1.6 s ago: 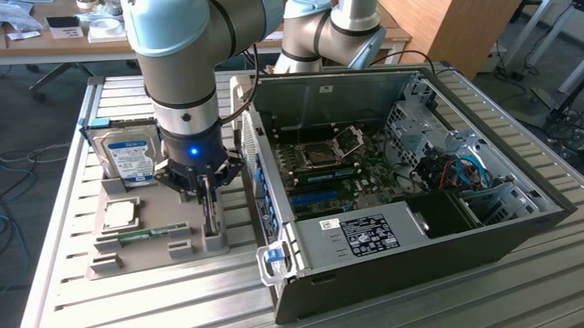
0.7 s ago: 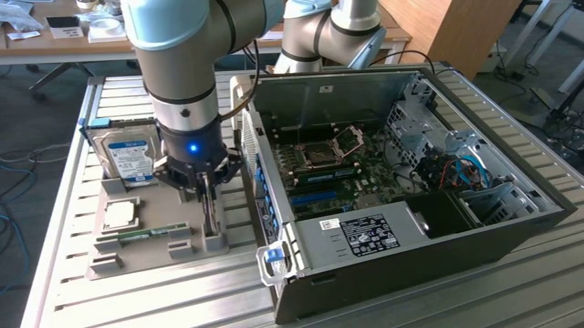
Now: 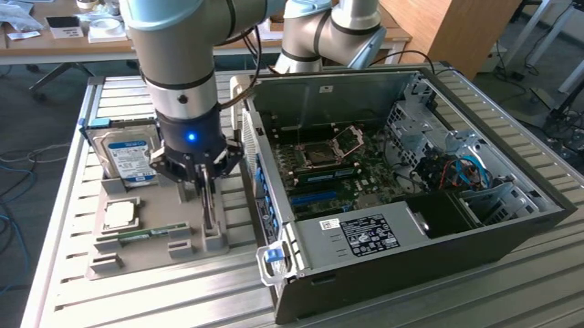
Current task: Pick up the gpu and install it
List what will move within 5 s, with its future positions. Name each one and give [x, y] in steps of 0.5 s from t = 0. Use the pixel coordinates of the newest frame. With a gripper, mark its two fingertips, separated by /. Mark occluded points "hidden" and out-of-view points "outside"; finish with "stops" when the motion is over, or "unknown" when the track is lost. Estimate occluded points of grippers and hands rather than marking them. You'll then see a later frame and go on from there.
graphics card: [206, 189] [205, 182] [204, 174] [203, 166] [202, 157] [201, 149] [200, 137] [199, 128] [199, 120] [198, 111] [198, 106]
gripper: [213, 192]/[203, 193] [212, 185]/[202, 187] [212, 177]/[200, 179] [211, 170]/[199, 171] [210, 162]/[198, 163] [209, 152]/[197, 154] [208, 144]/[196, 146] [208, 132]/[195, 134] [208, 123]/[195, 125] [207, 114]/[194, 116] [207, 105]/[193, 107]

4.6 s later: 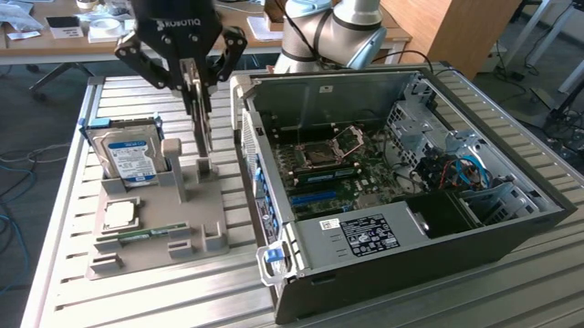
graphics card: [198, 109] [198, 106] [199, 102] [199, 98] [216, 97] [235, 95] [254, 94] [273, 93] [291, 91] [307, 90] [323, 88]
gripper: [207, 112]/[193, 114] [206, 104]/[193, 106] [206, 100]/[192, 102] [208, 100]/[194, 102] [222, 99]/[209, 101] [240, 97]/[227, 99] [258, 95]/[245, 97] [274, 93]/[262, 95] [291, 92]/[278, 94] [307, 90]/[295, 92] [322, 89]/[311, 90]

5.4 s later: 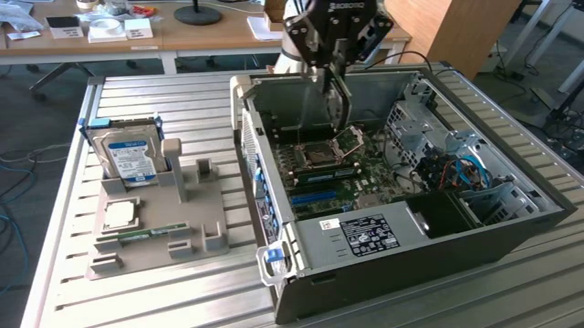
graphics card: [336, 87] [349, 86] [363, 85] [377, 83] [386, 82] [392, 81] [397, 81] [402, 81] [404, 82] [403, 85] [403, 89]
gripper: [334, 88]/[323, 89] [349, 86]/[338, 88] [363, 85]/[352, 86] [377, 84]/[366, 85] [390, 82]/[380, 84] [401, 81]/[391, 83] [404, 81]/[393, 83] [405, 81]/[395, 82] [408, 82]/[399, 83] [408, 87]/[398, 88] [411, 90]/[402, 91]

